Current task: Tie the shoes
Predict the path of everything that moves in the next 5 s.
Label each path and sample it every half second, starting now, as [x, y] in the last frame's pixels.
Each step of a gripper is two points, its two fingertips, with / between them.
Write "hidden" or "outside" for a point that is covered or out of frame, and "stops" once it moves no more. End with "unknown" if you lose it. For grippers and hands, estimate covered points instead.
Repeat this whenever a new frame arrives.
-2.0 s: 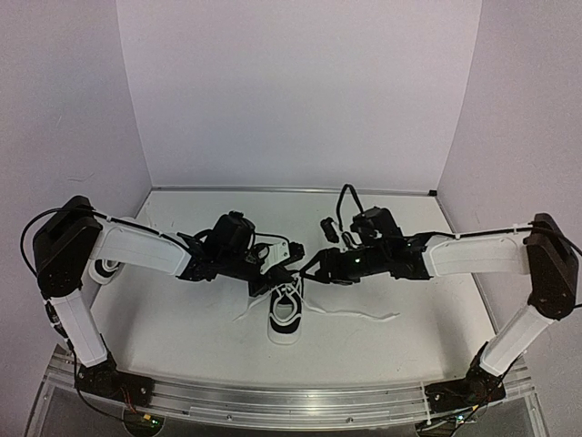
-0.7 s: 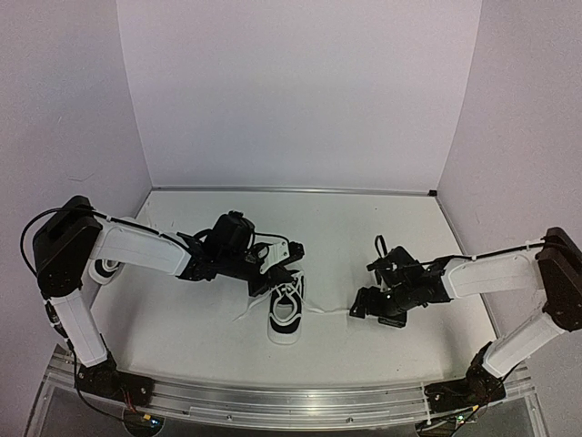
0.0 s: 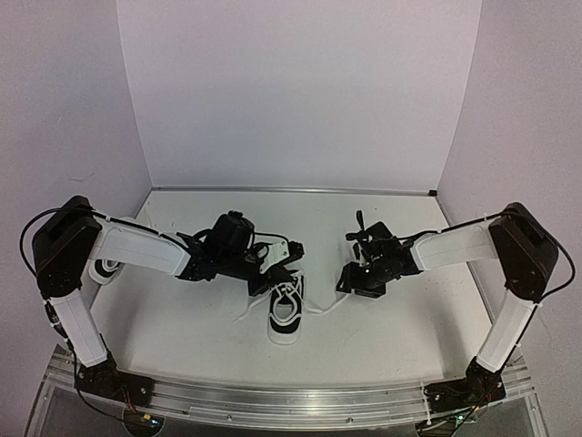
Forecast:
white shoelace: [299, 300] [296, 299] [296, 299] [292, 294] [283, 293] [277, 294] stops
left gripper: [294, 280]/[294, 277] [293, 280]/[293, 278] [291, 282]/[291, 280] [288, 286]/[288, 284] stops
right gripper: [336, 289]/[355, 293] [331, 281]/[337, 283] [331, 281]/[335, 283] [321, 259]/[323, 261] [271, 243]/[273, 246] [242, 240]/[244, 243] [263, 240]/[265, 244] [281, 264]/[283, 268] [285, 274]/[286, 277] [281, 277]/[282, 280] [279, 278]/[281, 281]

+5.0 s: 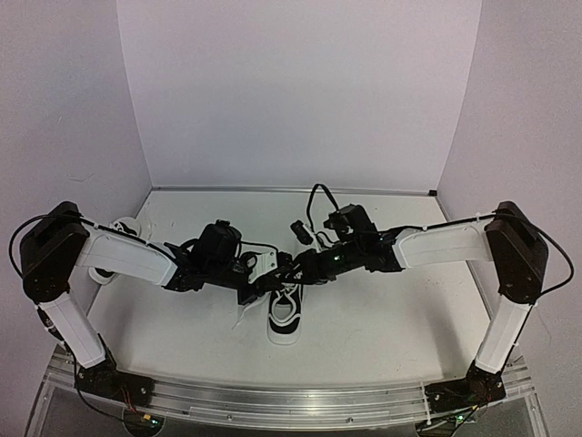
white shoelace: [276, 298] [276, 298] [276, 297] [275, 296] [274, 294] [273, 292] [270, 287] [269, 291] [270, 294] [274, 298] [280, 302]
left gripper: [285, 288]/[285, 285] [285, 288]/[285, 285] [272, 285]/[273, 282] [252, 280]/[254, 278] [235, 273]/[238, 272] [226, 262]/[229, 260] [207, 237]/[209, 234] [201, 254]/[203, 250] [207, 280]/[209, 275] [245, 331]/[247, 327] [284, 366]/[287, 363]

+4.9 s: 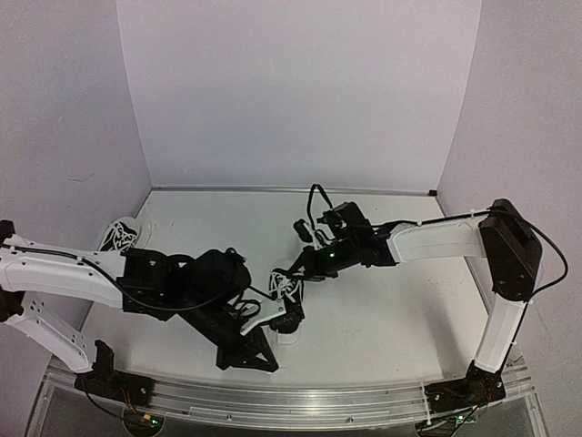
left gripper: [275, 371]/[278, 368] [320, 344]/[323, 341] [331, 314]/[334, 310] [295, 286]/[297, 282] [259, 258]/[261, 254] [252, 260]/[253, 255] [262, 278]/[263, 273] stops
right gripper: [286, 274]/[287, 278] [281, 267]/[283, 270] [279, 268]/[281, 271] [272, 271]/[274, 275] [264, 275]/[266, 279] [260, 273]/[262, 276] [279, 262]/[281, 266] [299, 281]/[302, 287] [321, 313]/[324, 317] [328, 325]/[335, 331] [339, 306]/[347, 318]

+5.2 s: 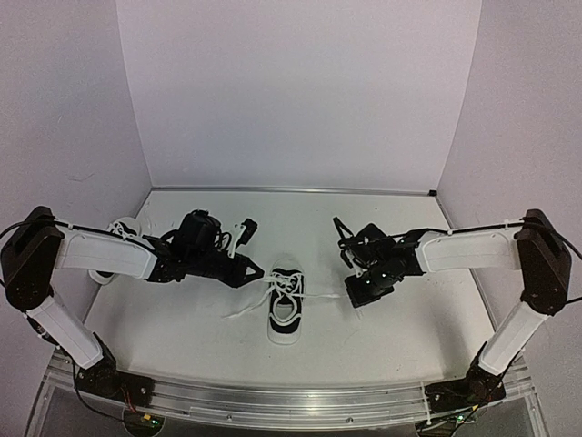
right gripper: [346, 291]/[354, 306] [349, 303]/[354, 311] [323, 302]/[328, 306] [281, 273]/[289, 278] [271, 272]/[278, 276] [274, 276]/[280, 278] [277, 278]/[281, 280] [284, 280]/[286, 282] [289, 281]/[292, 283] [277, 272]/[283, 275] [278, 278]/[282, 281]

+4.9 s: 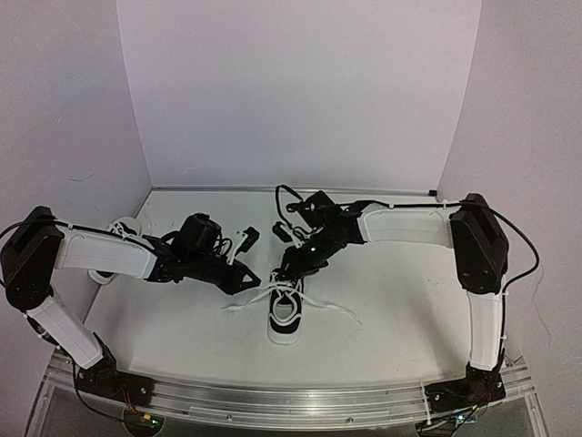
left gripper: [260, 284]/[261, 280] [260, 284]/[261, 280] [260, 284]/[261, 280] [261, 283]/[262, 280] [261, 283]/[262, 280] [261, 283]/[262, 280] [260, 283]/[261, 280] [256, 275]/[258, 272] [257, 271]/[259, 267] [275, 285]/[276, 280] [277, 292]/[280, 283]
right gripper: [277, 278]/[282, 280] [281, 280]/[284, 281] [291, 278]/[294, 280] [291, 278]/[294, 281] [285, 278]/[287, 281] [285, 278]/[287, 281] [287, 278]/[290, 281] [288, 276]/[291, 279] stops

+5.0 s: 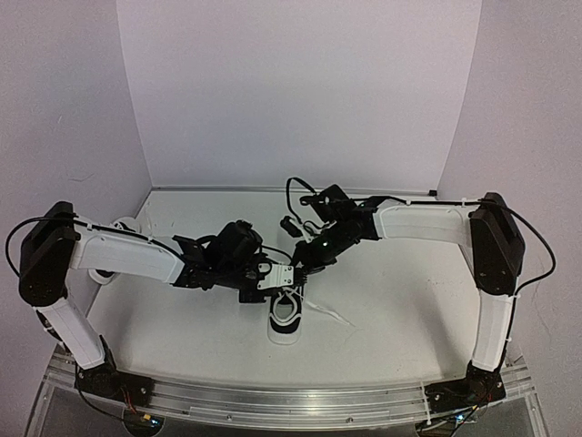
left gripper: [276, 292]/[280, 283] [277, 293]/[282, 284] [280, 293]/[283, 285] [281, 290]/[283, 285] [279, 288]/[281, 286] [279, 287]/[280, 285] [280, 286]/[280, 283] [281, 284]/[281, 281] [287, 279]/[286, 276] stops
right gripper: [287, 273]/[290, 276] [287, 273]/[290, 276] [287, 274]/[290, 277] [288, 275]/[290, 277] [288, 274]/[291, 277] [287, 274]/[290, 277] [286, 276]/[289, 279] [287, 275]/[290, 279] [298, 259]/[299, 262] [299, 272]/[300, 275] [293, 276]/[296, 280]

